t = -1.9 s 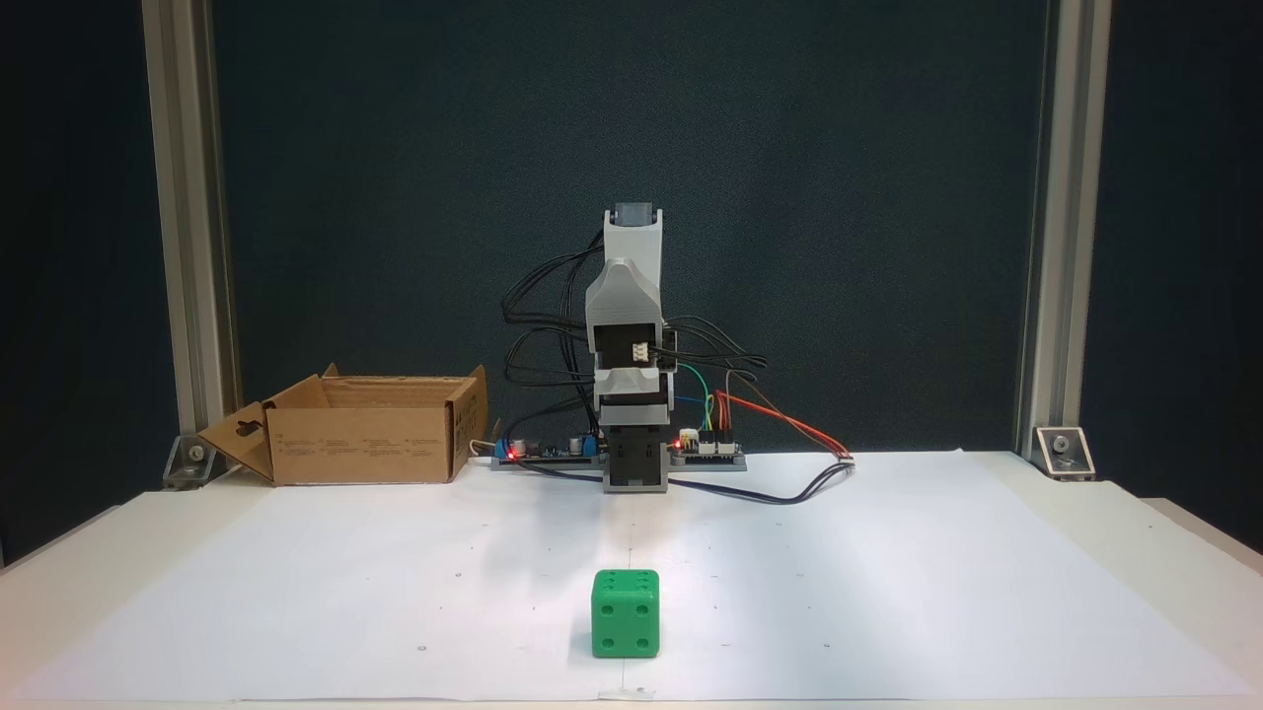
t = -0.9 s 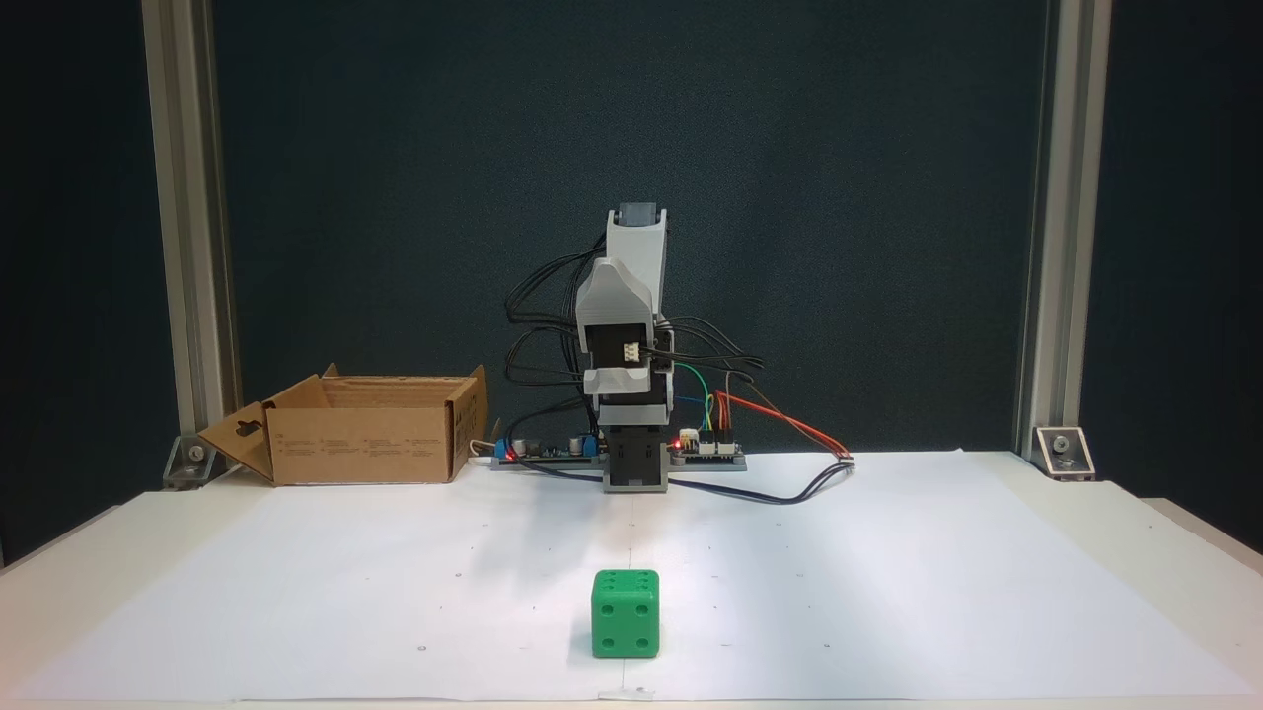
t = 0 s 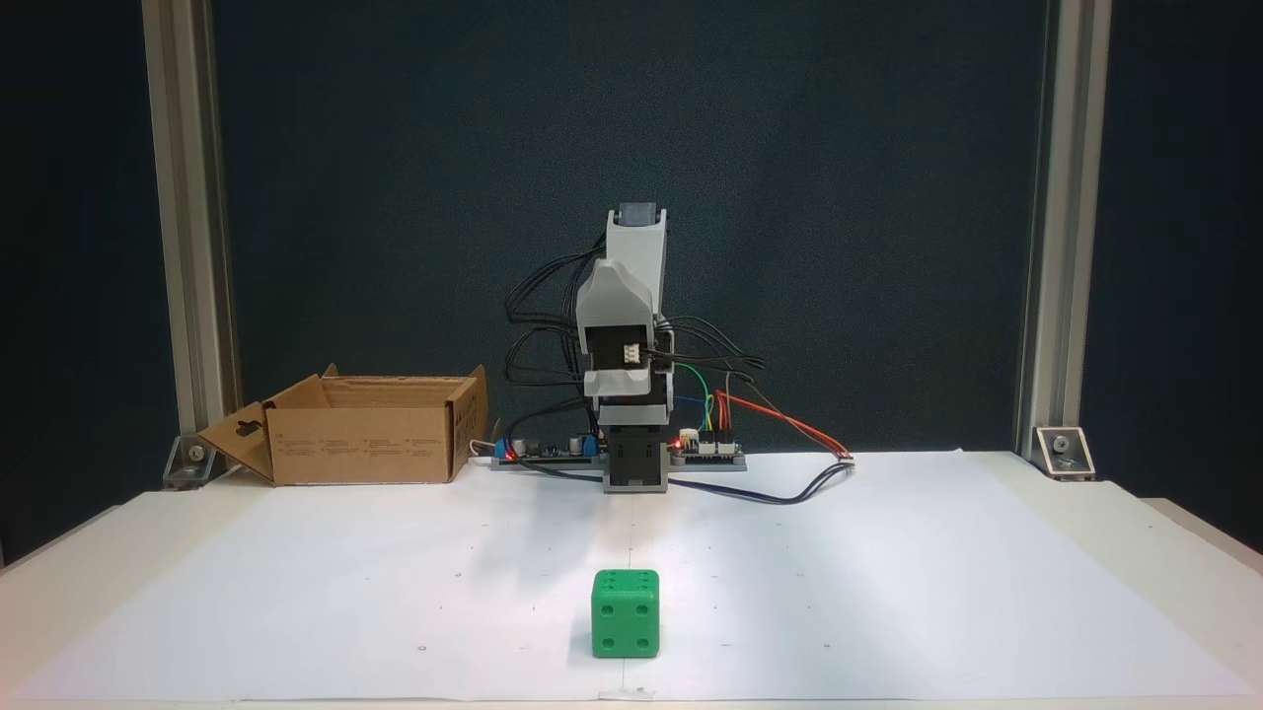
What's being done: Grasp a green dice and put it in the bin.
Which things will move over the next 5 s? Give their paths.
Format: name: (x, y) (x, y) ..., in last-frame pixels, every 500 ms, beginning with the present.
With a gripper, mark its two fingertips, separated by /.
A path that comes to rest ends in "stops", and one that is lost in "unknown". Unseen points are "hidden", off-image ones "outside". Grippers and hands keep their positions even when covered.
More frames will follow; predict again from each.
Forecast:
grey robot gripper: (606, 264)/(610, 379) (596, 335)/(600, 440) (622, 345)/(628, 424) (623, 287)/(630, 361) (621, 360)/(632, 403) (618, 452)/(633, 459) (613, 495)/(631, 491) (610, 521)/(629, 511) (610, 562)/(629, 540) (610, 627)/(629, 590) (608, 649)/(628, 605)

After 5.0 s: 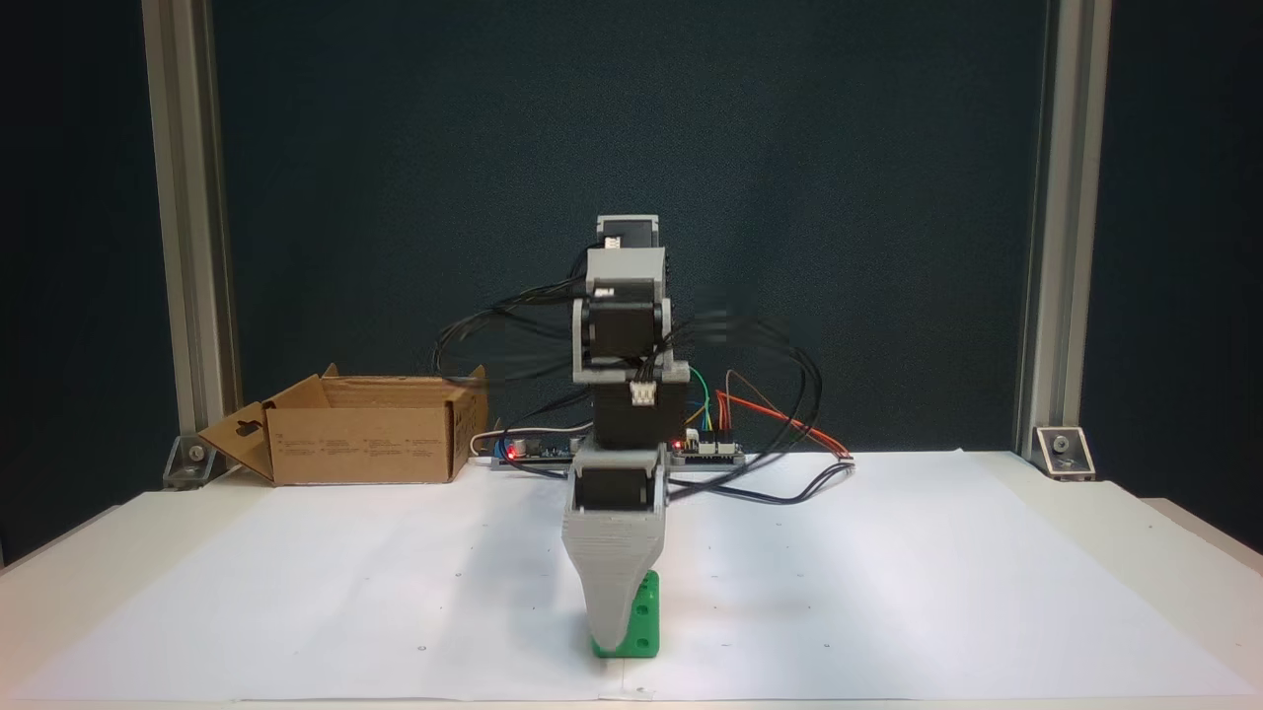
green dice: (626, 613) (626, 613) (595, 507) (565, 401) (519, 347) (451, 373) (383, 398) hidden hidden hidden hidden
grey robot gripper: (608, 649)/(628, 605) (608, 669)/(626, 617) (574, 551)/(603, 514) (539, 433)/(580, 411) (491, 370)/(541, 358) (422, 387)/(478, 379) (353, 404)/(414, 400) (444, 342)/(485, 374) (535, 281)/(557, 348) (626, 219)/(628, 321) (621, 231)/(624, 339)

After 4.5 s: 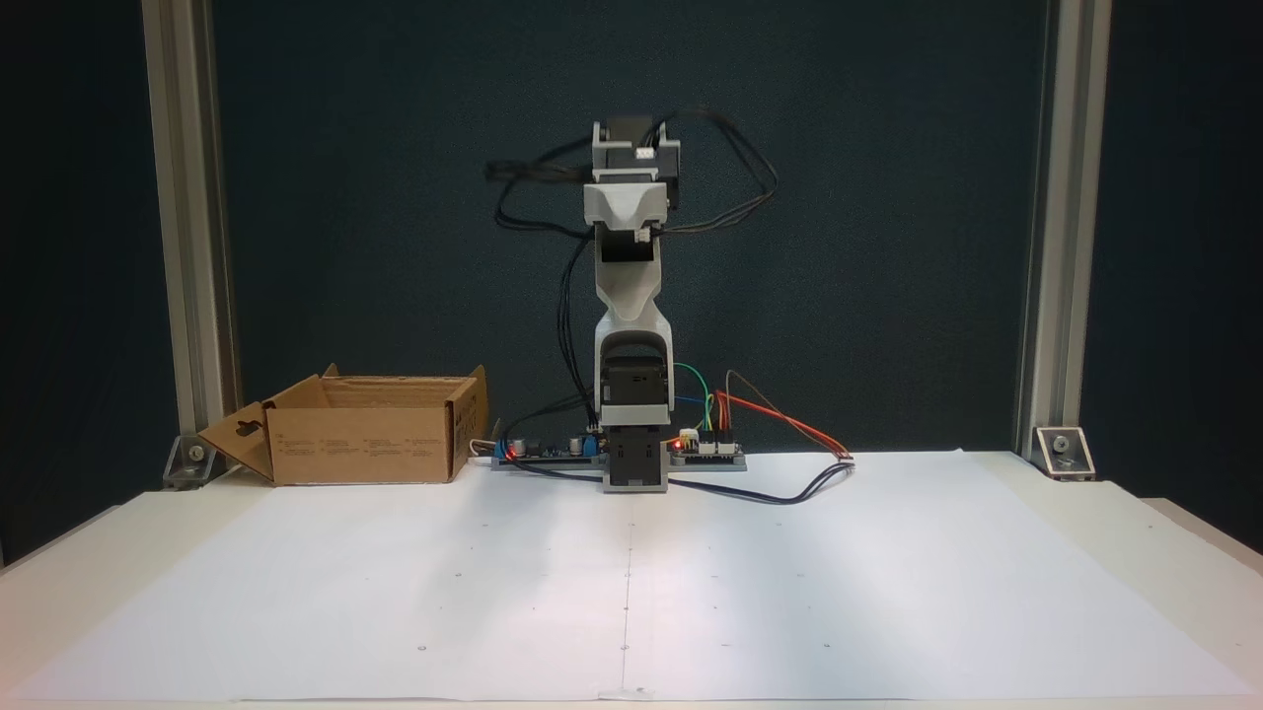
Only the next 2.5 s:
grey robot gripper: (626, 219)/(628, 321) (621, 231)/(624, 339) (616, 244)/(620, 356) (612, 256)/(616, 373) (612, 239)/(616, 359) (612, 233)/(616, 353)

